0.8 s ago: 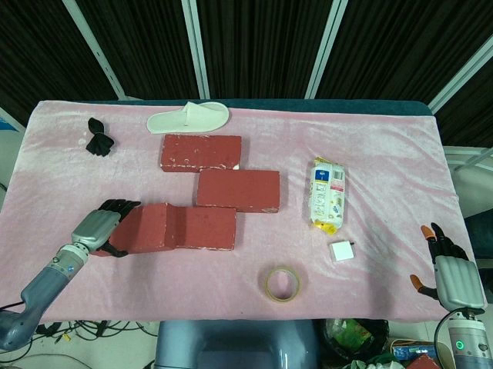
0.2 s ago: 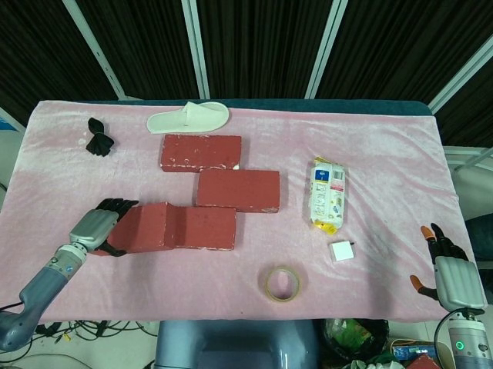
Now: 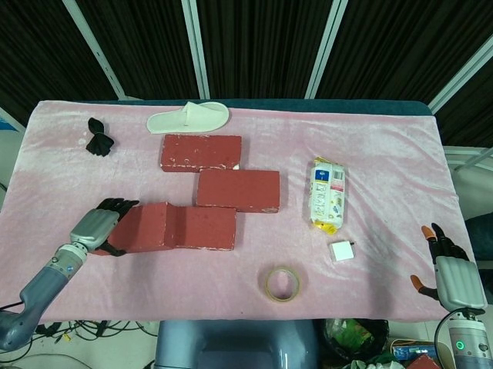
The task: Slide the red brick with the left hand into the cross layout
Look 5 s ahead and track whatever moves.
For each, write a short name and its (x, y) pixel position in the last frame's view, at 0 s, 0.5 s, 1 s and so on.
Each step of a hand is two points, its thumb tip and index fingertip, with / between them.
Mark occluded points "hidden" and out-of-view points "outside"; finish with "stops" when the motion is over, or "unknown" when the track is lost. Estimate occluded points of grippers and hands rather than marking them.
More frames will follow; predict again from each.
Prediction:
red brick: (135, 228) (135, 228) (134, 226) (134, 207) (144, 184) (150, 175) (148, 178) (149, 180) (150, 182) (153, 183) (156, 184)
left hand: (125, 252)/(139, 202) (126, 252)/(140, 203) (127, 249)/(141, 201) (127, 231)/(140, 182) (136, 207)/(151, 159) (143, 195)/(161, 150) (143, 198)/(160, 154) (144, 200)/(161, 156) (145, 202)/(163, 158) (148, 203)/(166, 159) (152, 204)/(169, 160)

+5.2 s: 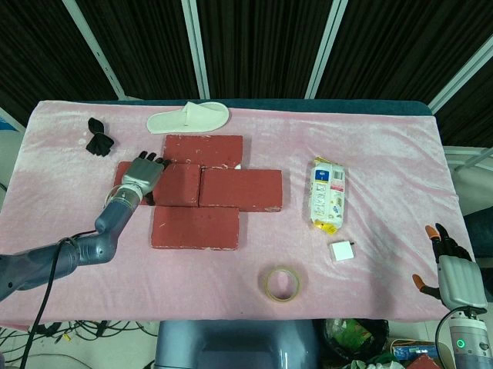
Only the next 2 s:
left hand: (153, 204)/(170, 161) (159, 207)/(174, 161) (159, 204)/(171, 157) (124, 206)/(136, 153) (69, 254)/(74, 197)

